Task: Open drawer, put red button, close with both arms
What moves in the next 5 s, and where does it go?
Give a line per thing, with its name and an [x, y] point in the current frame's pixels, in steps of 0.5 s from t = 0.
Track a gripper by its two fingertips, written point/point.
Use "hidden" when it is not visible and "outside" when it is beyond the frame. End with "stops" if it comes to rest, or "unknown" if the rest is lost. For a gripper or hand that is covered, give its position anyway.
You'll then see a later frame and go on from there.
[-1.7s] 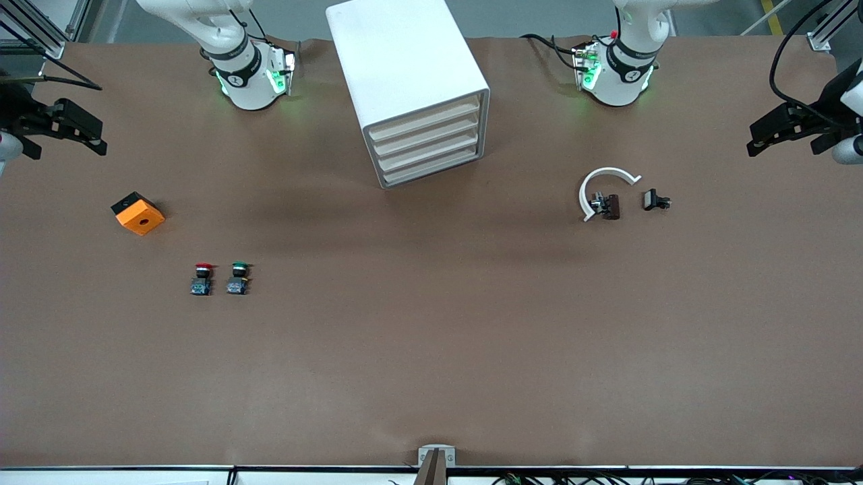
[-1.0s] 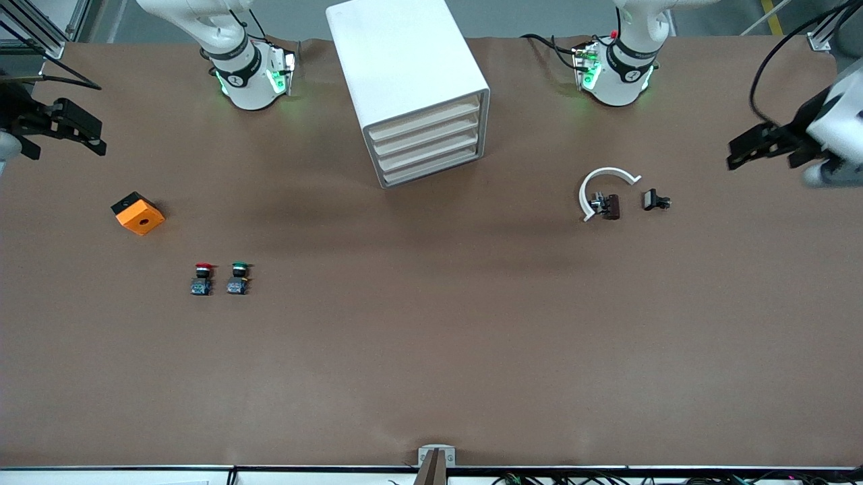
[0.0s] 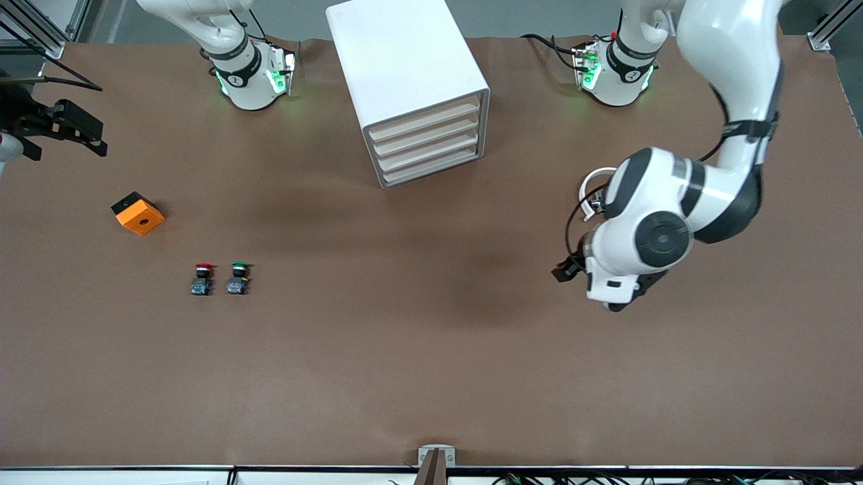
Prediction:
robot's left gripper: [561, 265]/[591, 237] [527, 262]/[538, 223] [516, 257]/[518, 218] [498, 246]/[495, 208] [494, 231]/[492, 193] [470, 210]/[472, 173] [450, 183]/[450, 148] [445, 167]/[444, 133] [437, 158]/[435, 125] [431, 150]/[429, 124] [426, 131]/[426, 126]

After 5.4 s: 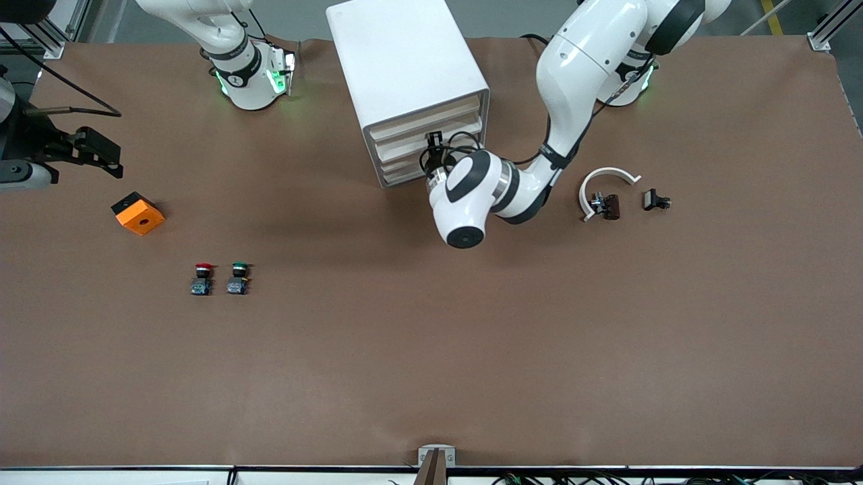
white drawer: [415, 96] [429, 134] [435, 148] [437, 156] stops
red push button: [202, 279] [202, 279] [202, 279] [202, 279] [202, 279] [202, 279] [202, 279] [201, 279] [199, 280] [204, 269] [224, 235]
robot's left gripper: [430, 138]/[429, 133] [445, 165]/[445, 162] [450, 189]/[449, 180] [470, 237]/[465, 203] [535, 291]/[533, 251] [641, 309]/[647, 263] [732, 287]/[764, 257] [764, 267]/[808, 244] [773, 249]/[817, 228] [757, 242]/[806, 223] [739, 236]/[792, 220]
robot's right gripper: [59, 178]/[119, 173] [65, 193]/[123, 190] [113, 254]/[161, 251] [141, 276]/[183, 273] [155, 288]/[194, 285] [170, 285]/[207, 282] [174, 284]/[210, 282] [182, 284]/[209, 282] [191, 284]/[207, 282] [186, 277]/[202, 275] [213, 238]/[230, 240]

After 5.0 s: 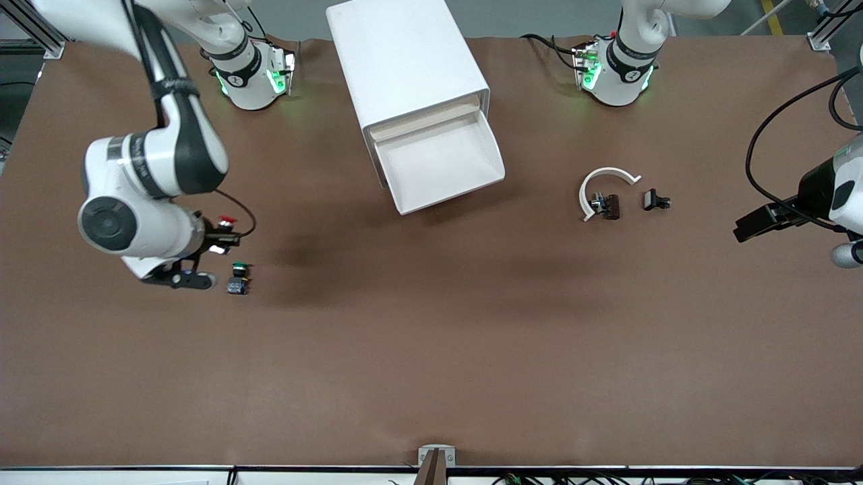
red push button: [222, 236] [308, 189] [388, 172] [435, 168] [443, 172] stops
robot's left gripper: [740, 236]/[792, 220] [744, 230]/[797, 215] [753, 225]/[807, 209] [736, 224]/[787, 212] [711, 225]/[760, 217] [679, 236]/[725, 225] [660, 256]/[701, 238] [637, 257]/[677, 240] [617, 270]/[656, 254] [569, 270]/[608, 257] [494, 248]/[529, 234]
robot's right gripper: [212, 238]/[229, 240] [300, 177]/[317, 186] [392, 144]/[404, 158] [423, 161]/[431, 176] [432, 161]/[439, 175] [432, 163]/[439, 177] [429, 158]/[442, 183] [409, 129]/[430, 166] [276, 108]/[316, 135] [151, 153]/[198, 161] [106, 172]/[155, 175]

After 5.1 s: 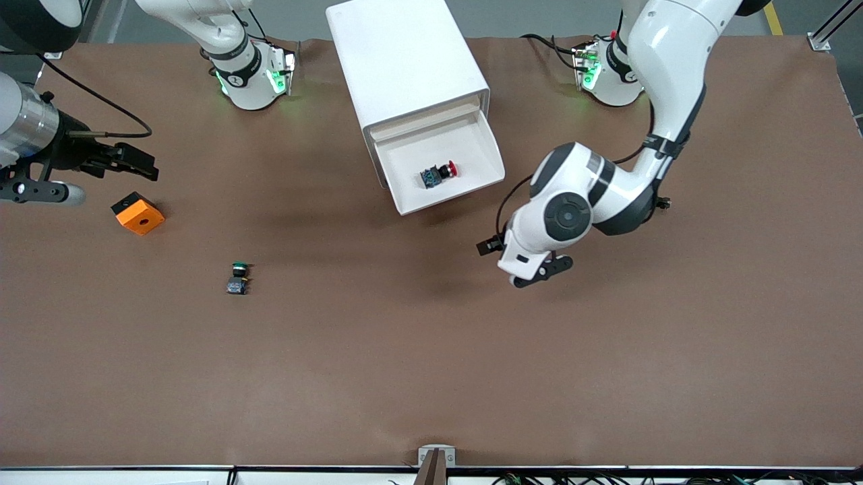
white drawer: [437, 156] [429, 132] [420, 108] [413, 85] stops
robot's left gripper: [488, 244]/[523, 230] [453, 210]/[487, 198] [427, 181]/[462, 170] [407, 152]/[441, 142] [412, 161]/[445, 150] [474, 239]/[506, 219] [571, 288]/[602, 263] [639, 285]/[673, 258] [702, 264]/[745, 239] [760, 196]/[817, 182] [765, 164]/[823, 156]
robot's right gripper: [105, 172]/[155, 174] [95, 161]/[147, 161] [63, 156]/[117, 157] [59, 152]/[115, 153] [60, 152]/[115, 153] [56, 153]/[113, 152] [50, 155]/[108, 151] [48, 155]/[106, 151] [48, 158]/[106, 151] [52, 159]/[110, 152] [58, 151]/[115, 145]

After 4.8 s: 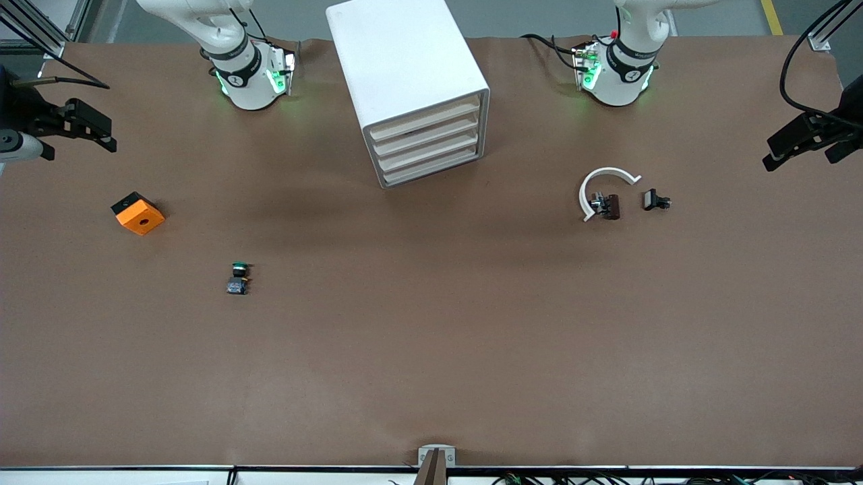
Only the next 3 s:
robot's left gripper: [768, 166]/[826, 157] [763, 160]/[822, 153] [764, 155]/[824, 149] [760, 150]/[820, 144] [744, 150]/[803, 146] [738, 153]/[797, 149] [732, 153]/[790, 149]

